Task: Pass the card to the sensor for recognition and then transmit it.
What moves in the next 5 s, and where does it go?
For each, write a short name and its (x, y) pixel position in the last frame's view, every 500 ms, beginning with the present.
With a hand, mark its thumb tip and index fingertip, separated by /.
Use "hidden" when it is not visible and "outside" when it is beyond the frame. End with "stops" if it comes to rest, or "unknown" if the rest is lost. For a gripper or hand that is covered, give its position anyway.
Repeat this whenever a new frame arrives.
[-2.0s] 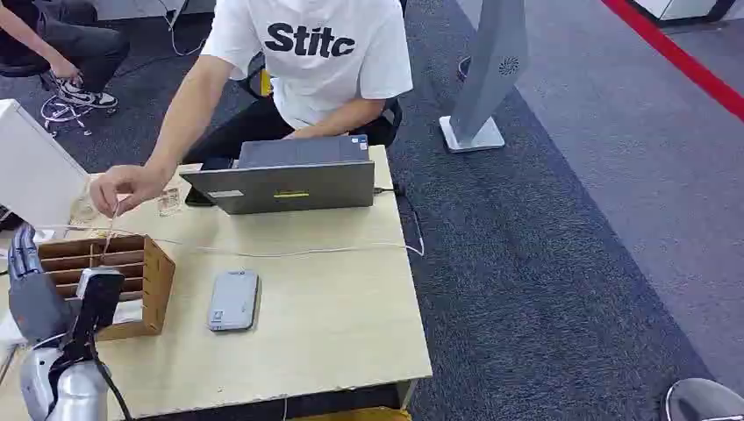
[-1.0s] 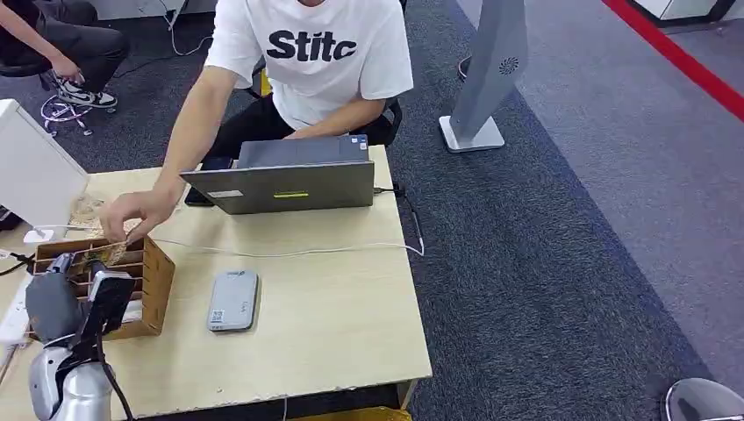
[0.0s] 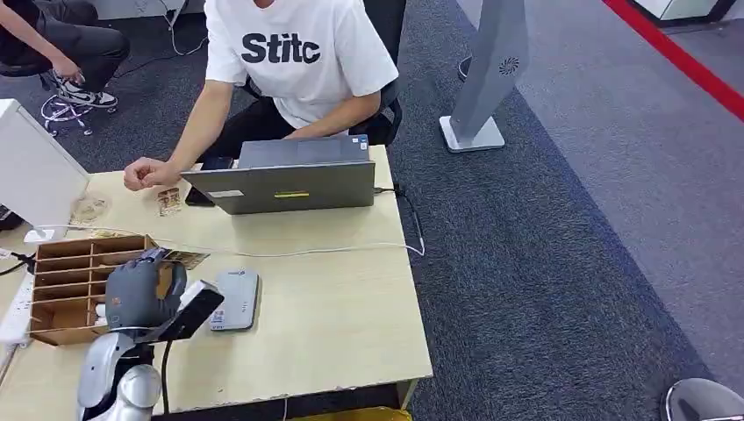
gold patterned card: (183, 258) (226, 266) (229, 271) (223, 261) (216, 244) (207, 230) (192, 222) (165, 210) (102, 190) hidden hidden
gray laptop: (286, 177) (286, 177) (286, 177) (292, 178) (309, 178) (322, 178) stops
gray robot hand: (170, 264)/(164, 251) (222, 270)/(219, 256) (226, 274)/(226, 261) (219, 264)/(221, 251) (212, 248)/(213, 234) (203, 234)/(203, 218) (190, 227)/(190, 211) (184, 226)/(181, 201) (201, 249)/(189, 183) (198, 264)/(186, 197) (177, 286)/(172, 219)
human hand on the left: (144, 183)/(136, 188) (140, 185)/(132, 191) (159, 190)/(152, 197) (228, 203)/(229, 218) (239, 196)/(238, 216) (243, 193)/(240, 215) (211, 204)/(214, 218) (170, 207)/(173, 215) (101, 196)/(85, 200) (76, 236)/(54, 238) (70, 239)/(44, 241)
human hand on the right: (285, 138)/(277, 148) (284, 138)/(276, 147) (281, 137)/(278, 145) (288, 134)/(290, 141) (297, 134)/(302, 141) (304, 135)/(310, 141) (302, 138)/(305, 145) stops

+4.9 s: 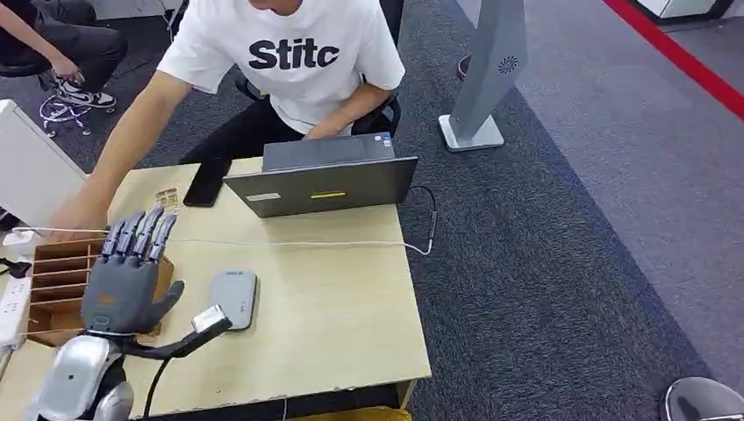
gold patterned card: hidden hidden hidden hidden (120, 168) (139, 168) (159, 169) (167, 172) (129, 182) (120, 191) (131, 200)
gold patterned card: (169, 201) (169, 201) (169, 201) (170, 200) (171, 200) (171, 200) (171, 200) (160, 201) (107, 208) (86, 212) (87, 214)
gray robot hand: (180, 283)/(174, 215) (166, 301)/(164, 235) (138, 318)/(139, 249) (111, 334)/(115, 264) (91, 346)/(98, 278) (105, 338)/(112, 290) (118, 331)/(125, 301) (127, 327)/(133, 305) (117, 339)/(120, 280) (109, 345)/(112, 277) (103, 346)/(106, 289)
human hand on the left: (72, 238)/(46, 241) (64, 241)/(35, 242) (81, 223)/(42, 224) (97, 206)/(50, 205) (115, 192)/(62, 191) (139, 190)/(94, 195) (162, 189)/(127, 198) (171, 190)/(142, 203) (121, 201)/(93, 211) (108, 211)/(76, 221) (118, 223)/(80, 232)

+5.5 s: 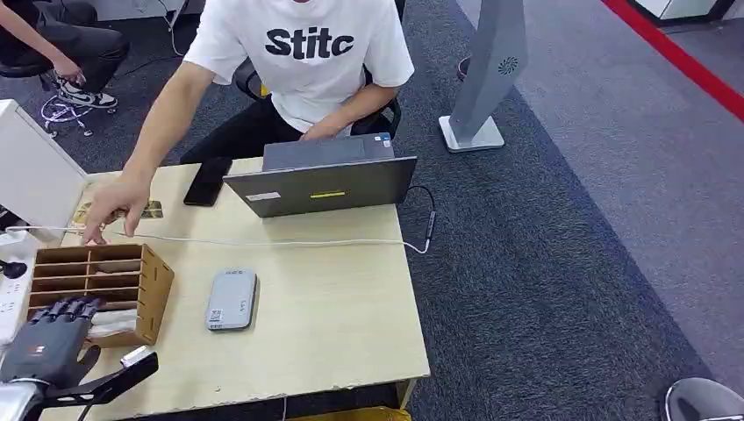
gold patterned card: (142, 209) (98, 217) stops
thin brownish card: hidden (112, 328) (109, 313) (85, 259) hidden hidden hidden hidden hidden hidden hidden
gray robot hand: (96, 348)/(100, 301) (99, 331)/(100, 315) (93, 317)/(94, 301) (72, 268)/(64, 252) outside outside outside (51, 312)/(0, 326) (6, 392)/(0, 413) outside outside
human hand on the left: (129, 234)/(85, 243) (201, 130)/(198, 140) (266, 124)/(262, 131) (230, 121)/(234, 133) (86, 135)/(88, 157) (30, 140)/(32, 168) (179, 132)/(179, 149) (293, 126)/(291, 137) (342, 125)/(338, 138) (339, 134)/(339, 148) (341, 133)/(342, 147)
human hand on the right: (300, 138)/(296, 148) (287, 136)/(289, 144) (269, 121)/(266, 129) (266, 133)/(262, 140) (274, 138)/(271, 145) (278, 139)/(276, 147) (274, 133)/(272, 141) (273, 130)/(270, 139) (277, 132)/(270, 140) stops

